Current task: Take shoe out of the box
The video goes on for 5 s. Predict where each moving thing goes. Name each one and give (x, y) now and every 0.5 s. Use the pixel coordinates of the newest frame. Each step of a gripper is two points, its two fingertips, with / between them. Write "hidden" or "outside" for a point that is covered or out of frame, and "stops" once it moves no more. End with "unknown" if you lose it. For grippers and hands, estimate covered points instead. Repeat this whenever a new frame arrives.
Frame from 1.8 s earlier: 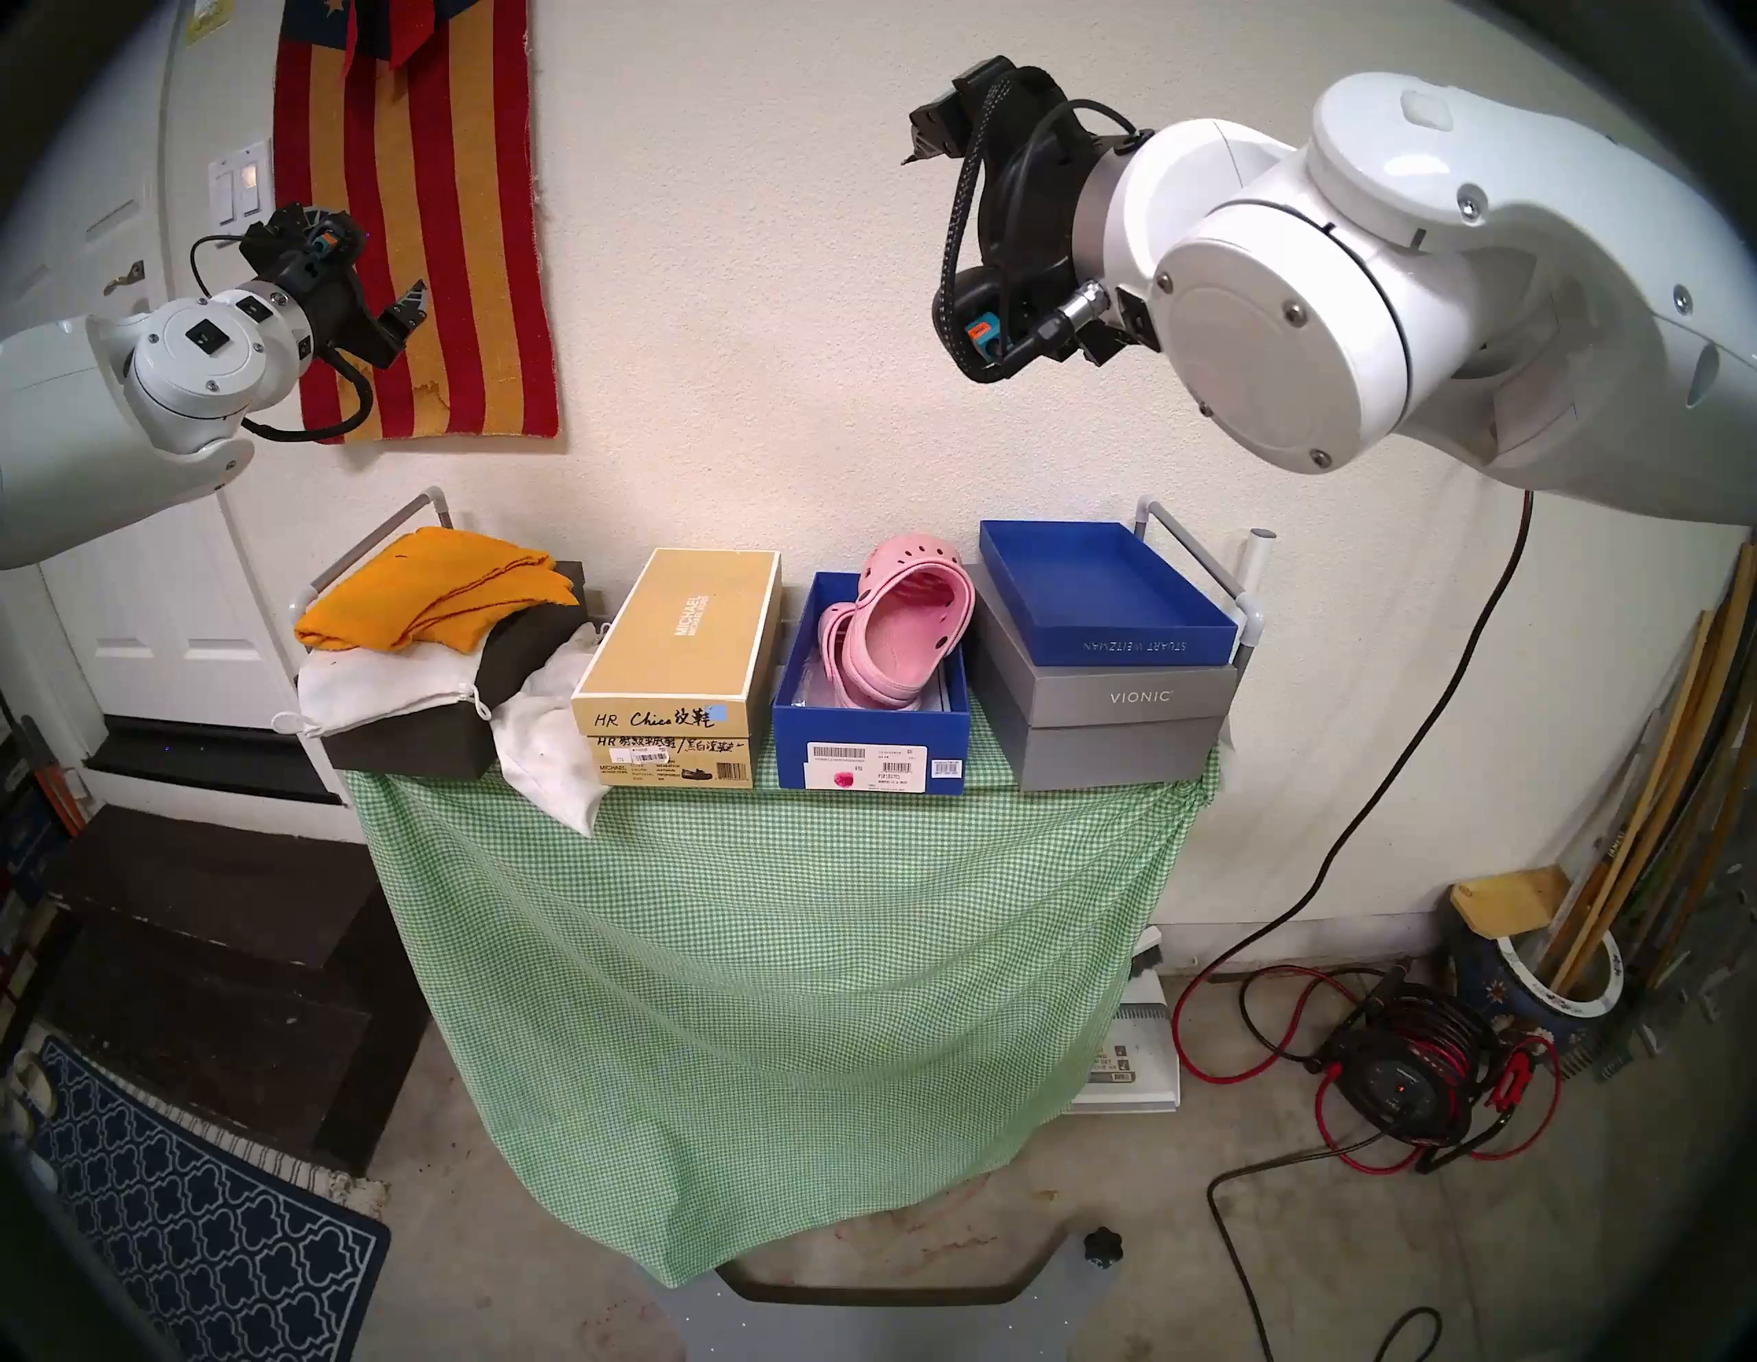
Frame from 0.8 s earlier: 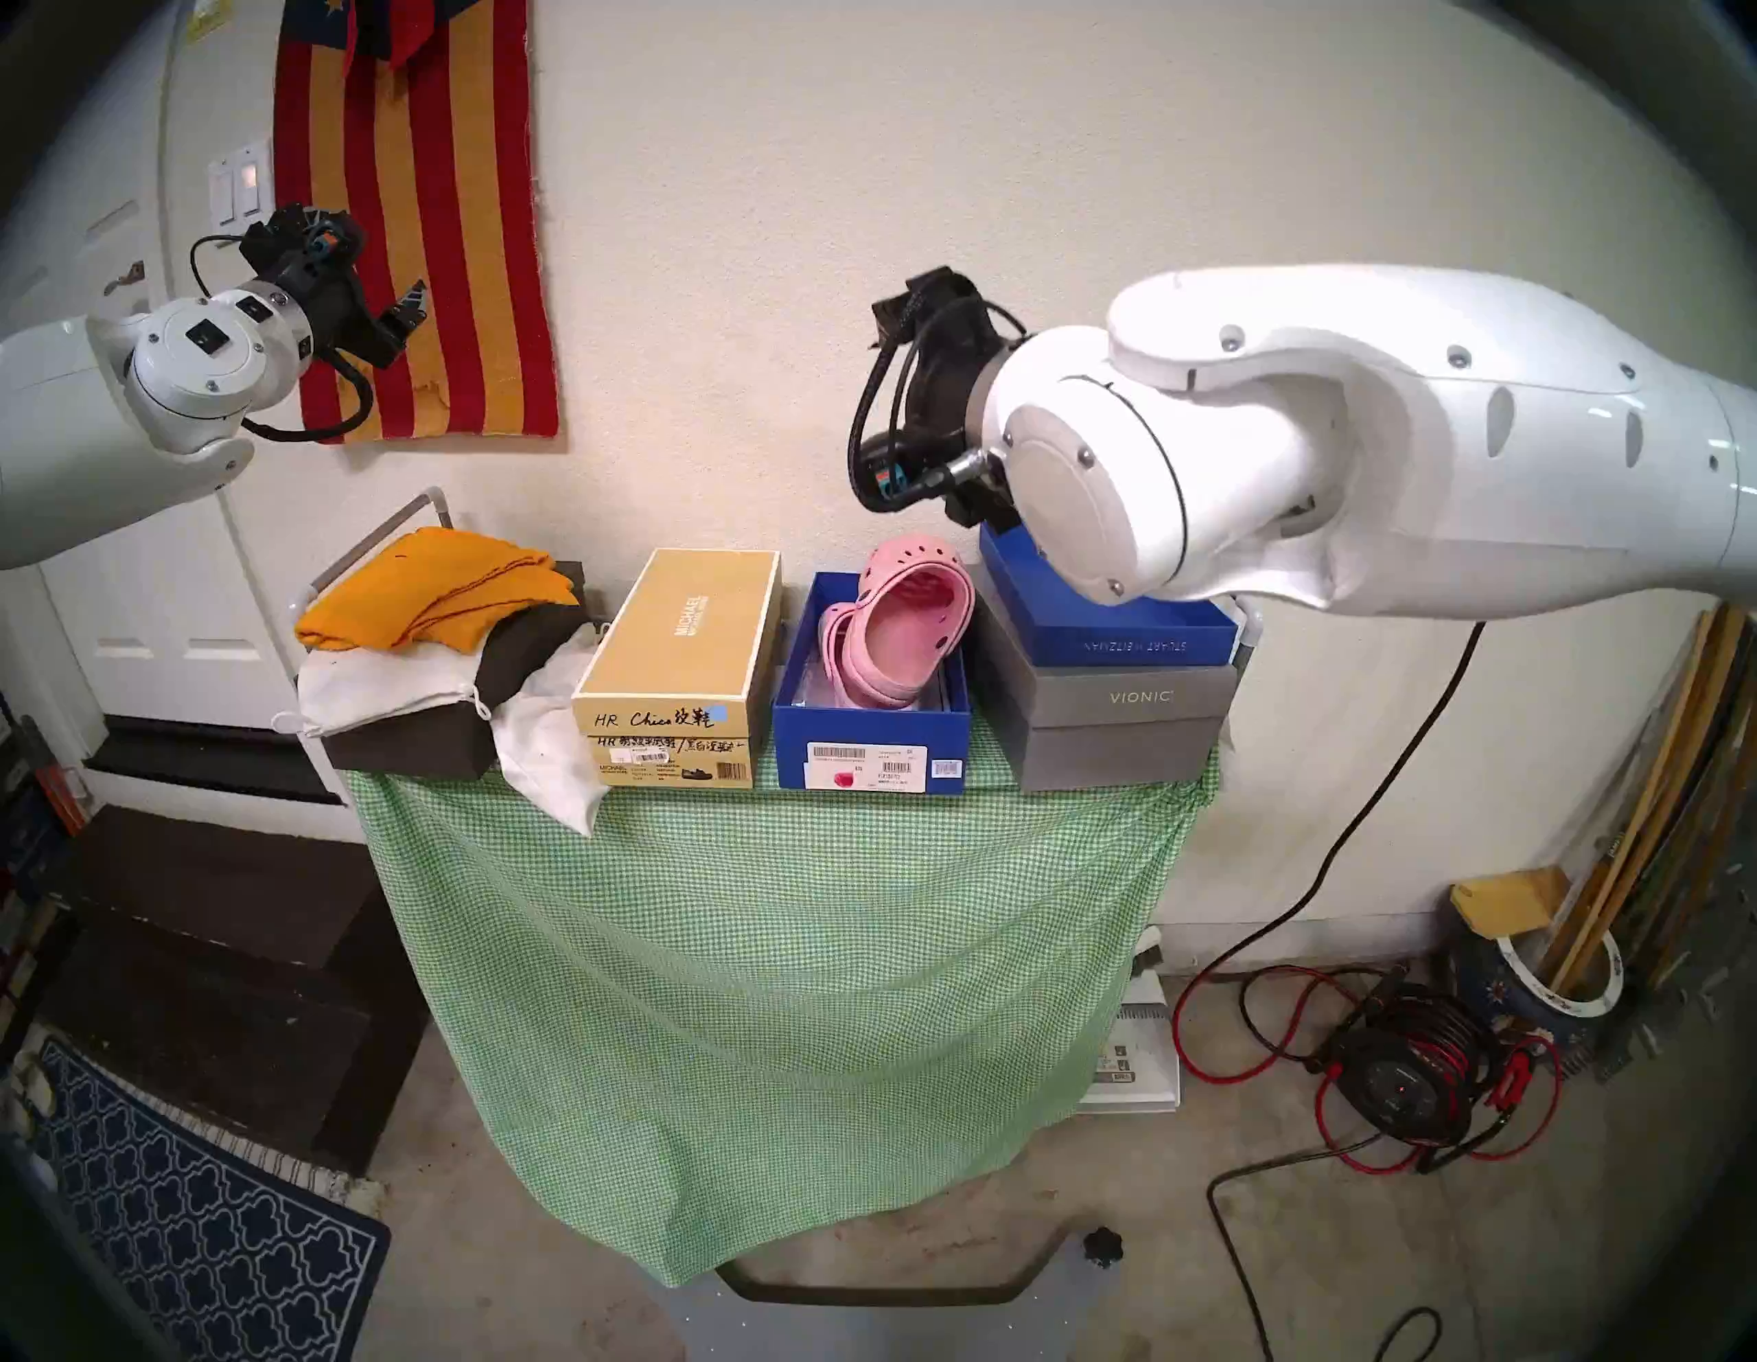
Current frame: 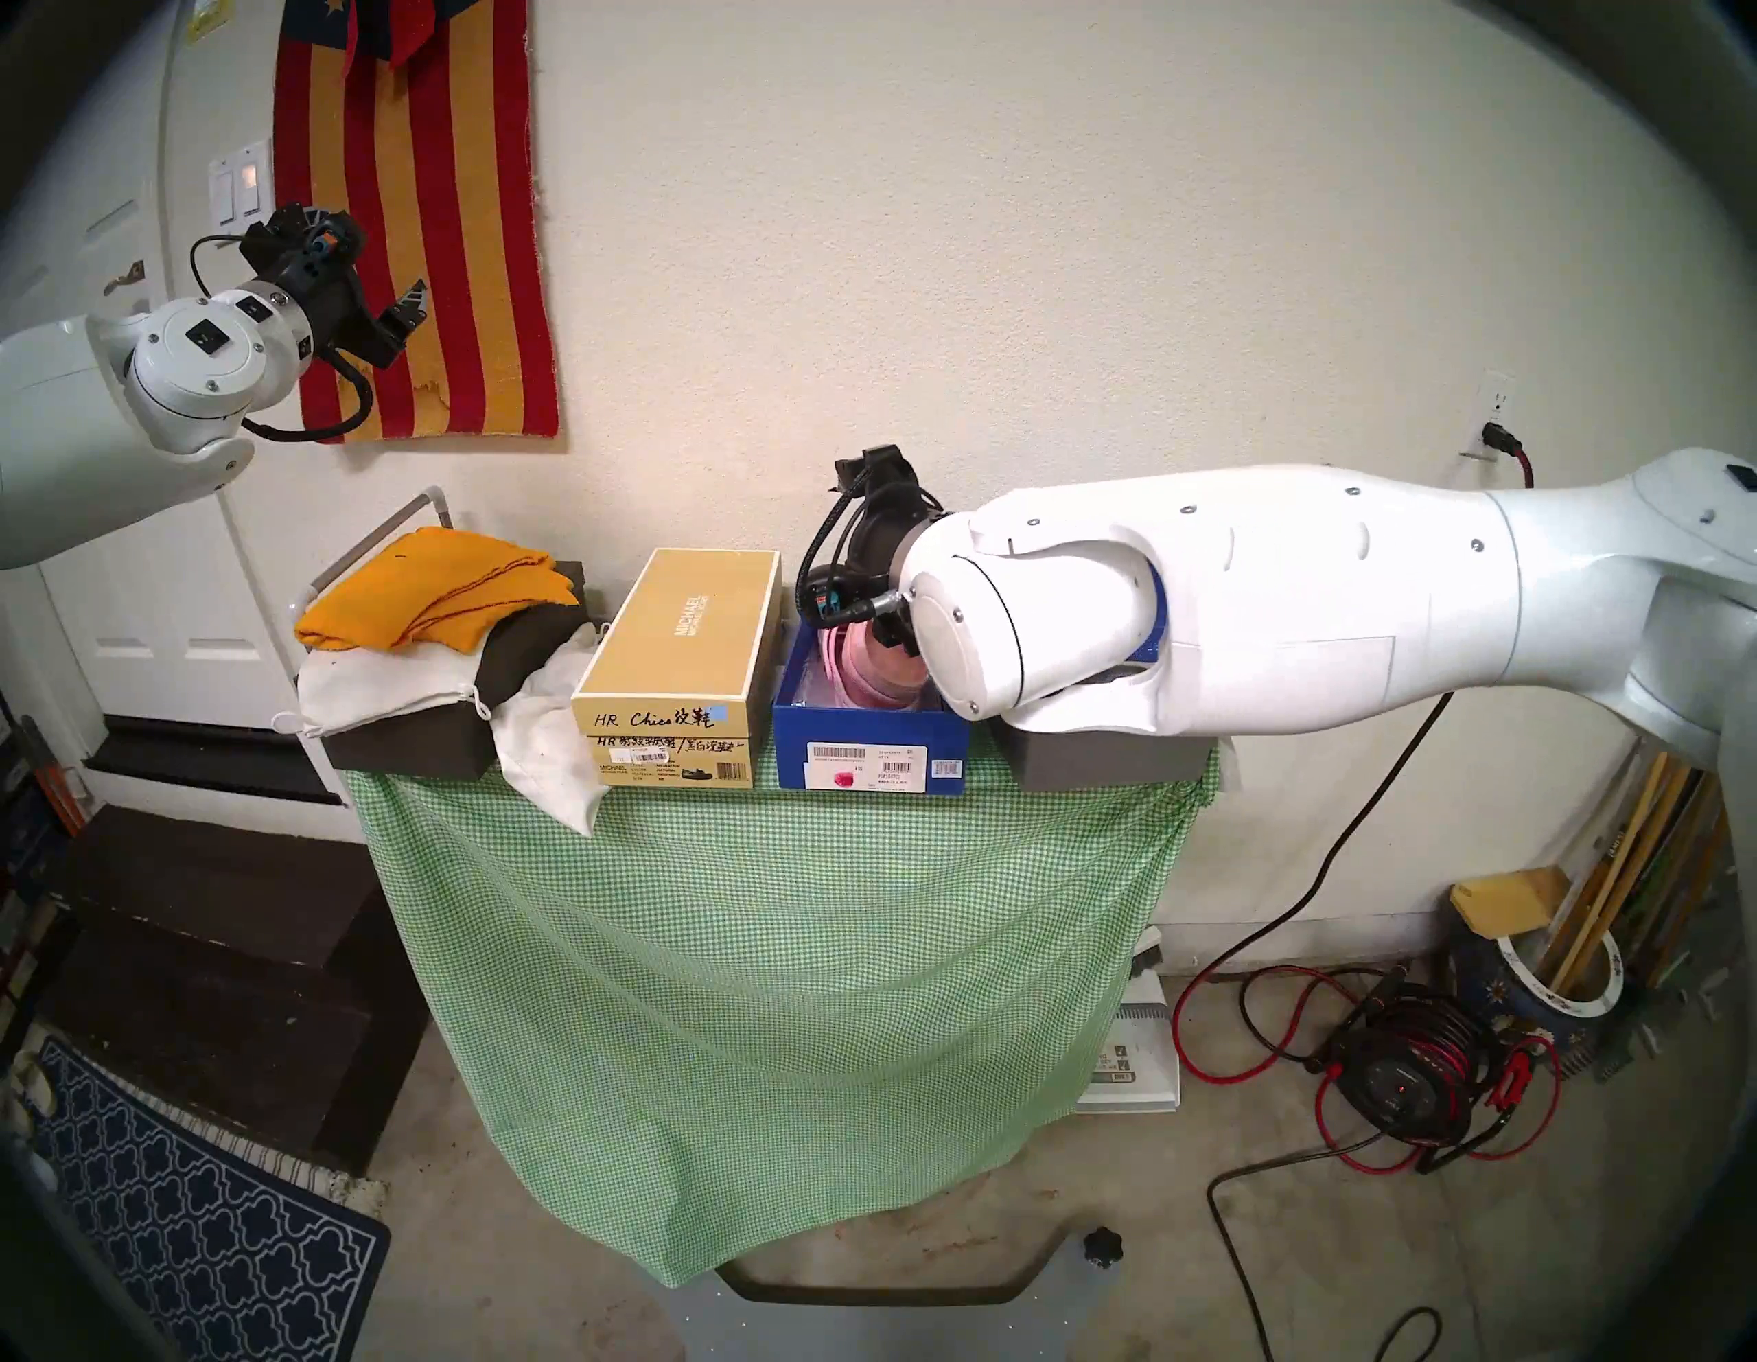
pink clog shoe: (903, 615) (903, 615) (903, 615) (902, 615) (897, 614) (891, 611) (881, 598) (876, 517) (937, 480) (1016, 515) (1062, 540)
robot's right gripper: (845, 493)/(864, 584) (865, 534)/(882, 620) (878, 504)/(899, 586) (861, 529)/(880, 610) (901, 534)/(919, 612) (897, 507)/(912, 583) (879, 556)/(880, 560) (868, 425)/(869, 430) (917, 408)/(919, 413) (996, 462)/(999, 467) (1032, 479)/(1035, 484)

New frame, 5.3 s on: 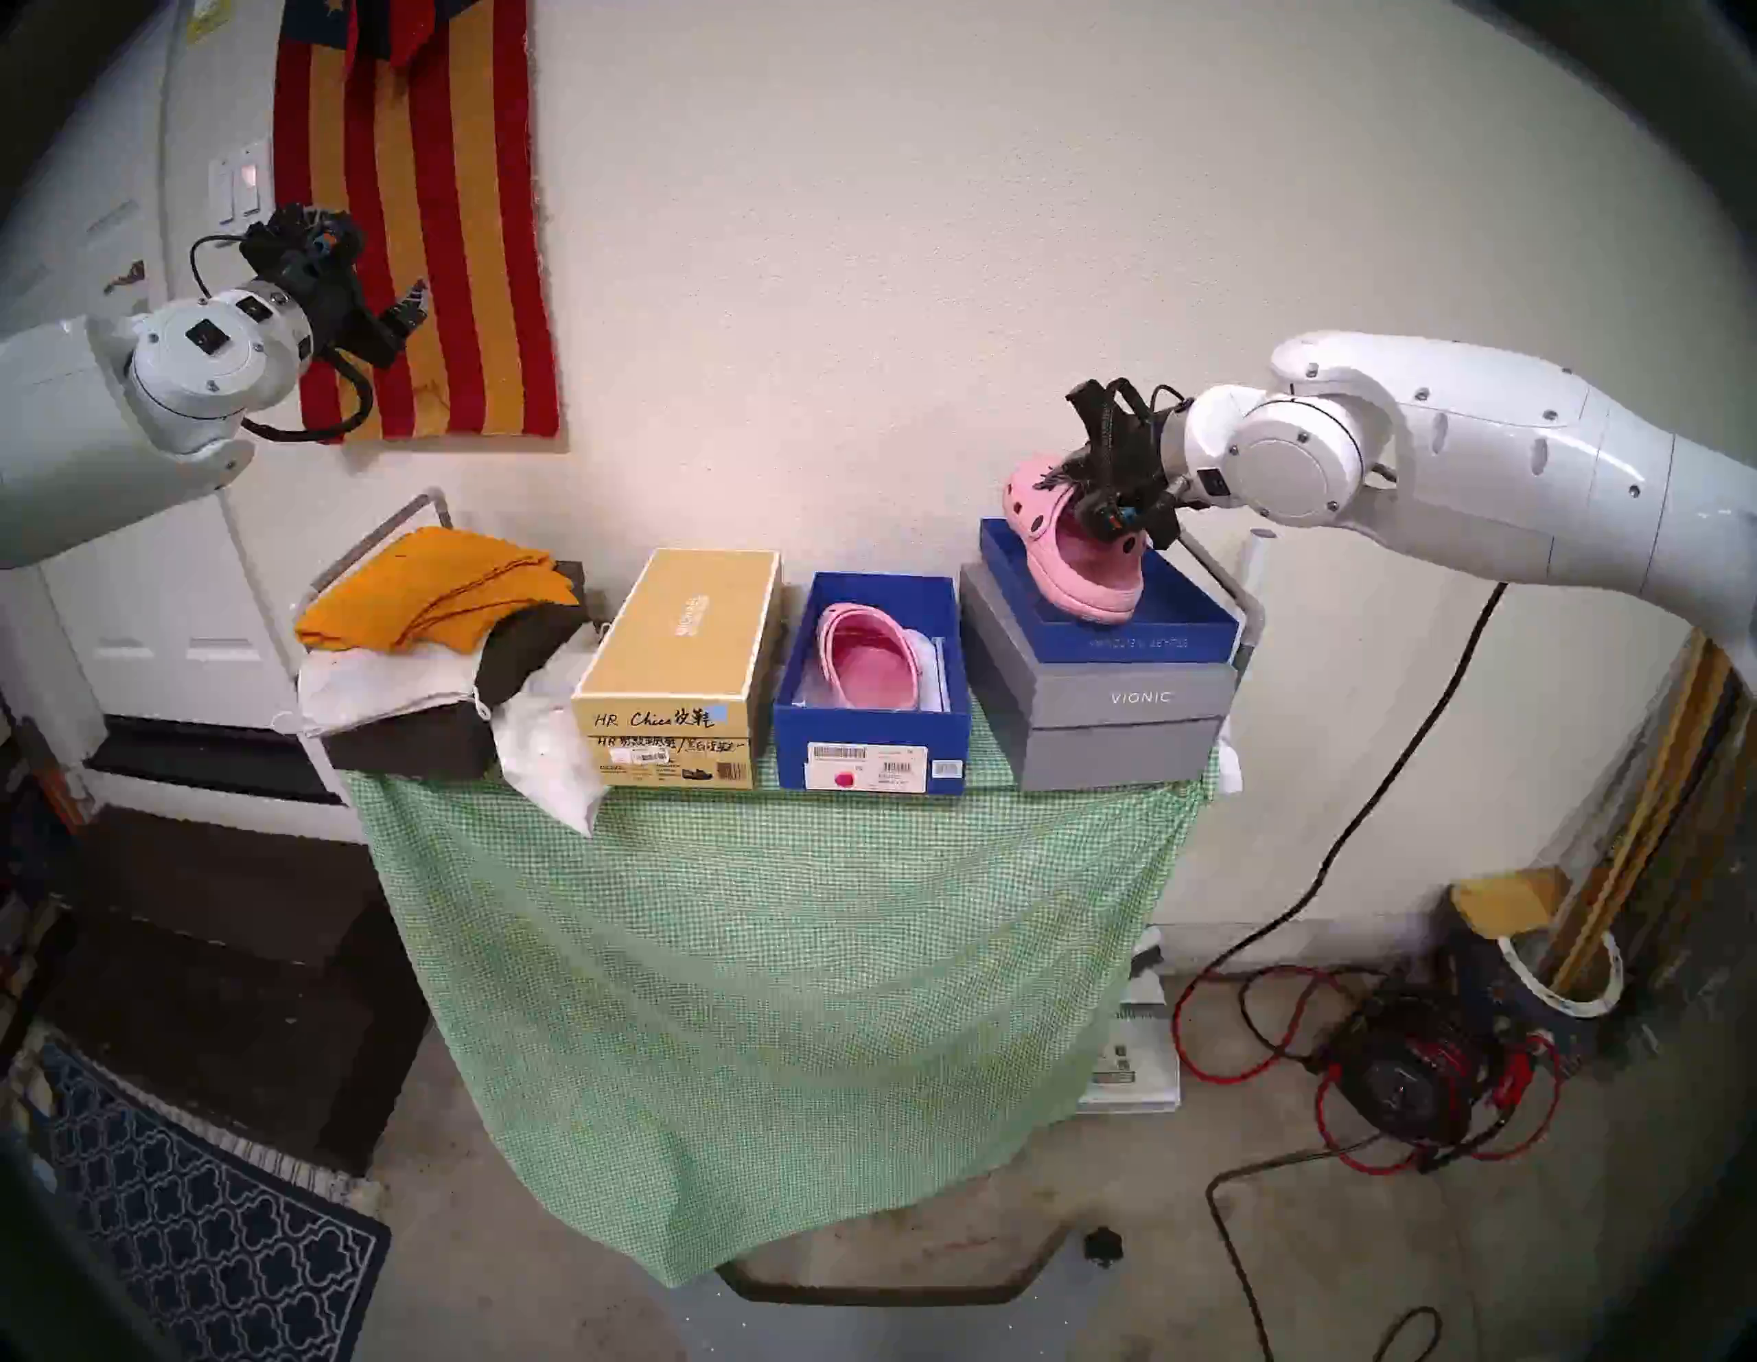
pink clog shoe: (1073, 538) (1105, 550) (1103, 560) (1092, 569) stops
robot's left gripper: (357, 222)/(422, 280) (357, 222)/(422, 280) (357, 222)/(422, 280) (357, 222)/(422, 280) (357, 222)/(422, 280) (361, 203)/(424, 261) outside/(505, 71) (600, 187)/(657, 264) (642, 305)/(687, 372) (751, 360)/(787, 430) (768, 448)/(798, 524)
robot's right gripper: (1051, 485)/(1054, 489) (1095, 499)/(1098, 503) (1067, 488)/(1098, 558) (1085, 423)/(1123, 496) (1113, 327)/(1149, 414) (1056, 338)/(1097, 428) (1090, 325)/(1128, 416) (1113, 311)/(1149, 405) (1133, 304)/(1167, 399) stops

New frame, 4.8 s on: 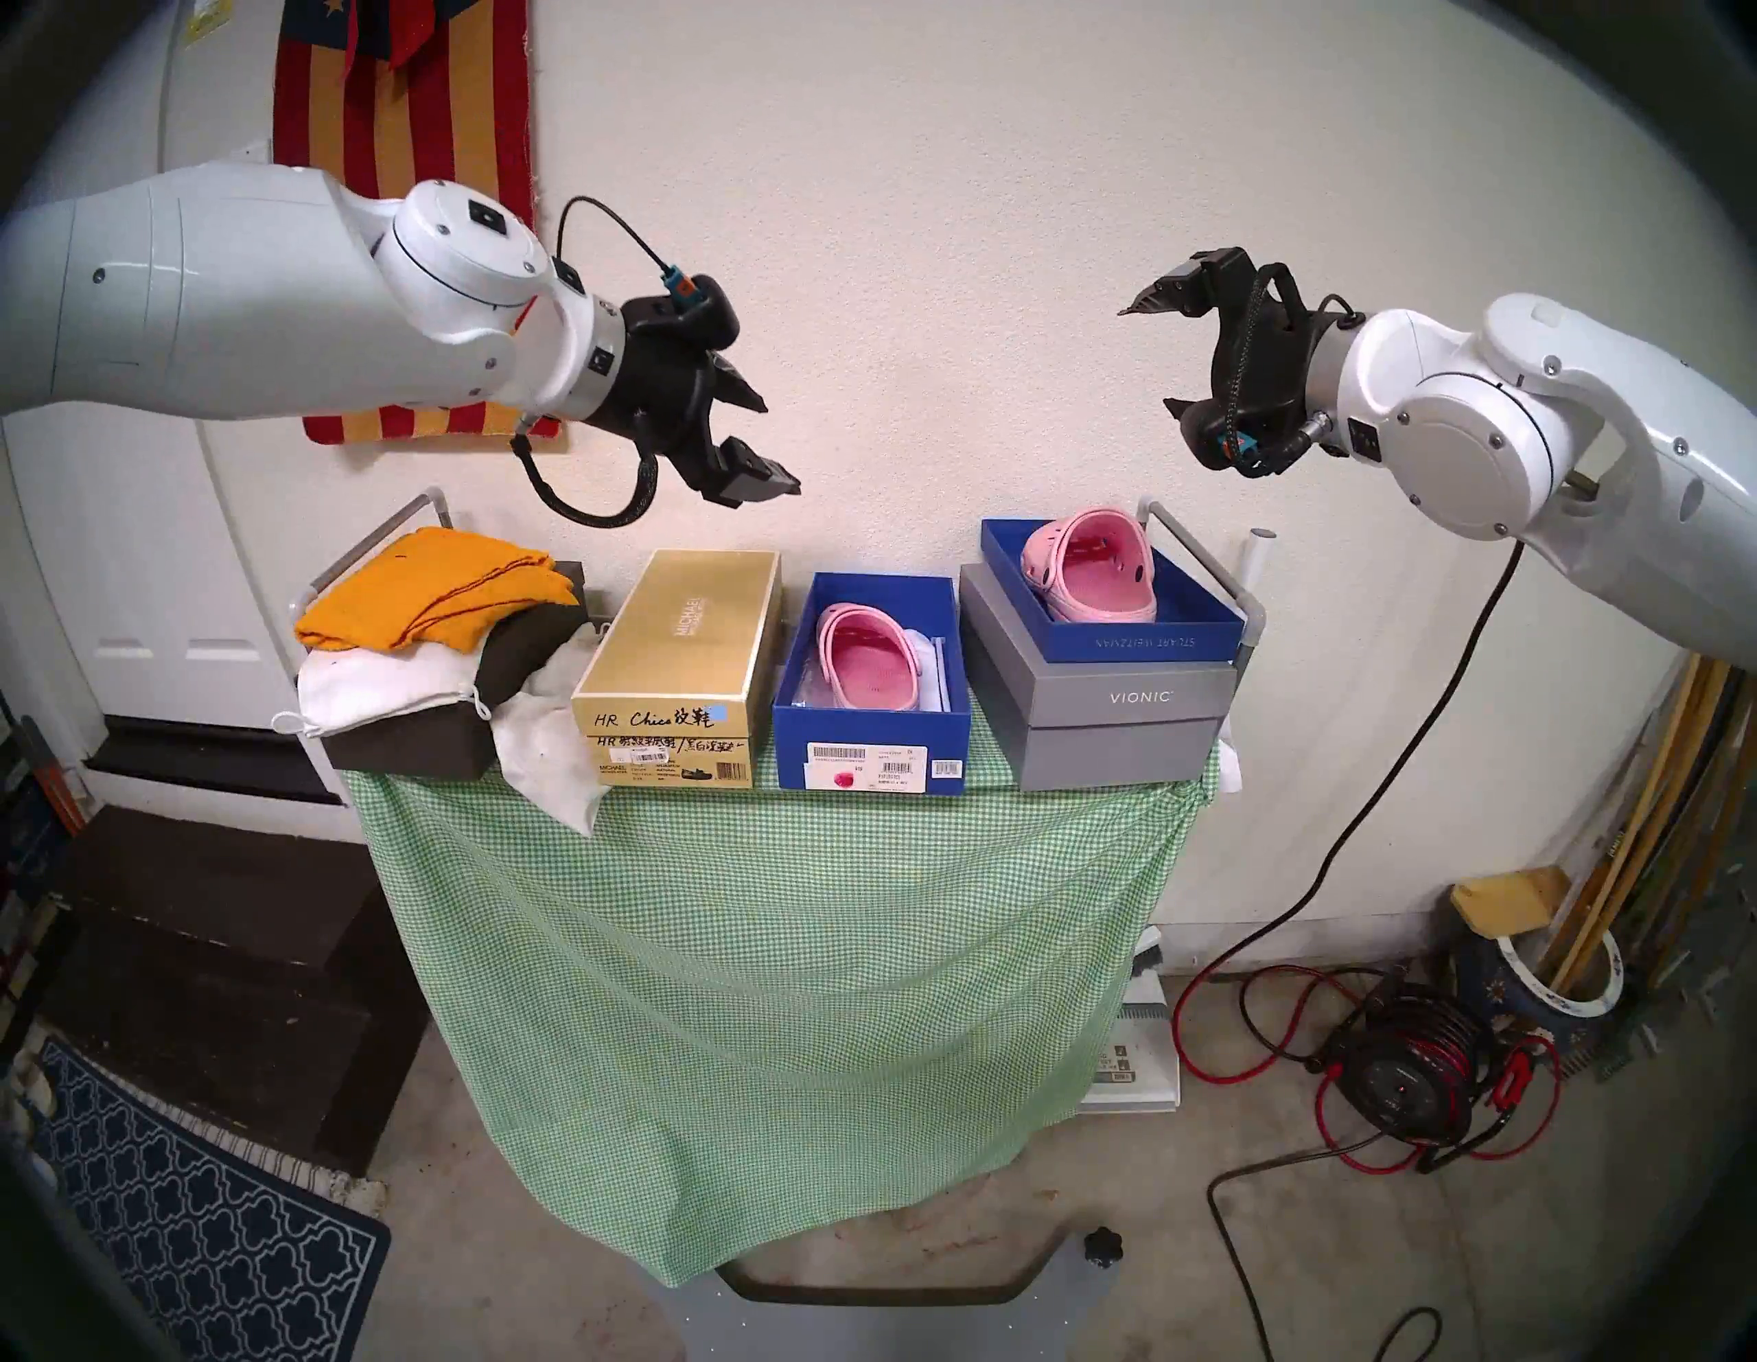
pink clog shoe: (868, 665) (868, 665) (868, 665) (868, 665) (868, 665) (868, 665) (869, 663) (876, 643) (891, 577) (887, 514) (810, 474)
open blue shoebox: (873, 686) (873, 686) (873, 686) (873, 686) (873, 686) (873, 686) (873, 686) (878, 684) (901, 687) (920, 689) (920, 689)
robot's left gripper: (768, 417)/(800, 491) (777, 482)/(806, 561) (819, 496)/(849, 574) (839, 520)/(866, 595) (839, 566)/(859, 638) (863, 555)/(884, 624) (868, 588)/(888, 654) (864, 610)/(872, 638) (934, 535)/(937, 545) (887, 474)/(891, 484) (803, 401)/(807, 411)

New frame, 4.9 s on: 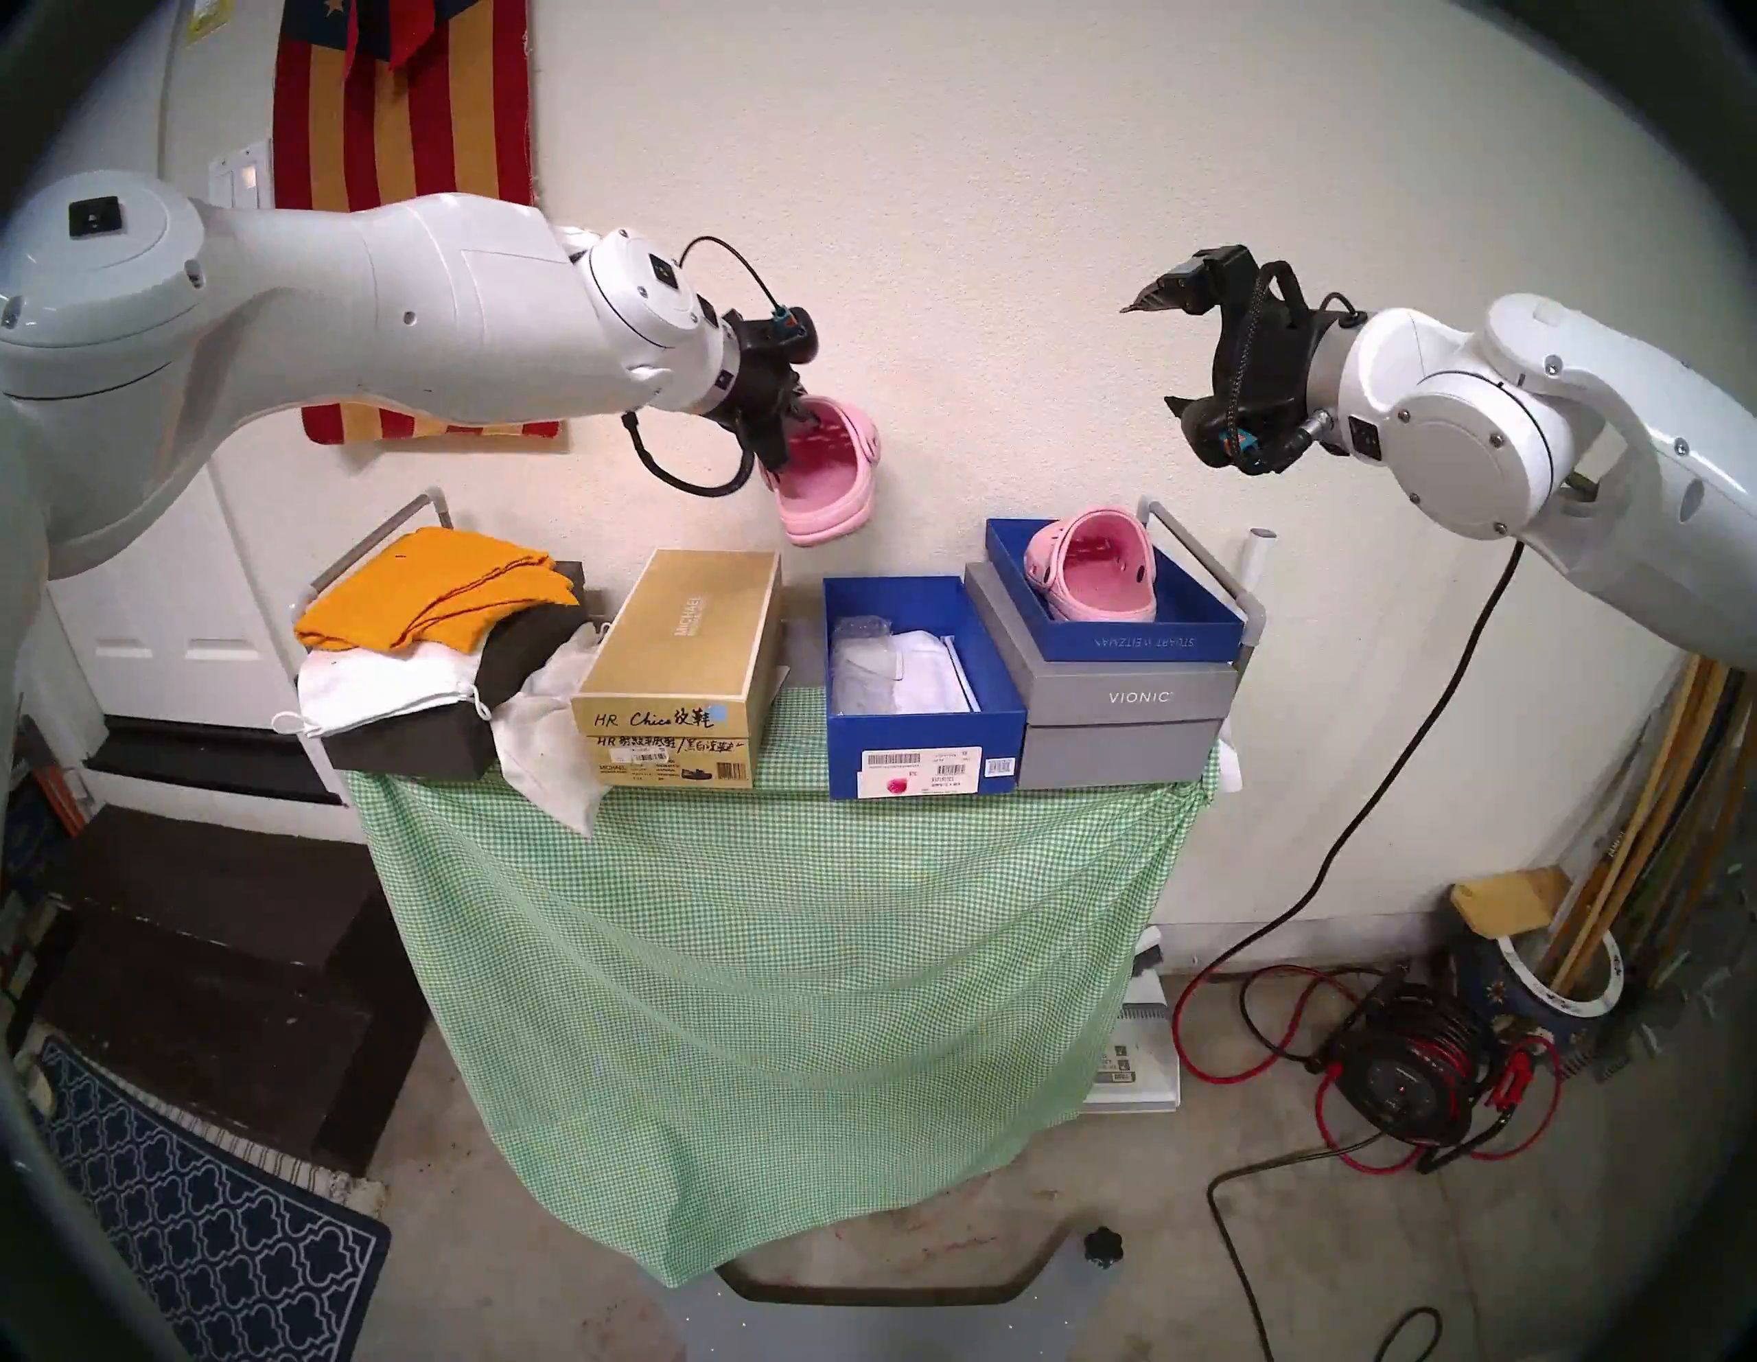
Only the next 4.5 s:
pink clog shoe: (821, 470) (768, 492) (715, 513) (662, 535) (653, 552) (675, 563) (682, 587) (684, 595) (675, 602) (673, 606)
robot's left gripper: (817, 412)/(821, 422) (788, 407)/(792, 417) (710, 409)/(713, 420) (670, 477)/(672, 489) (649, 482)/(652, 494) (683, 501)/(685, 512) (684, 528)/(687, 539) (688, 537)/(692, 557) (677, 534)/(689, 600) (671, 482)/(684, 557)

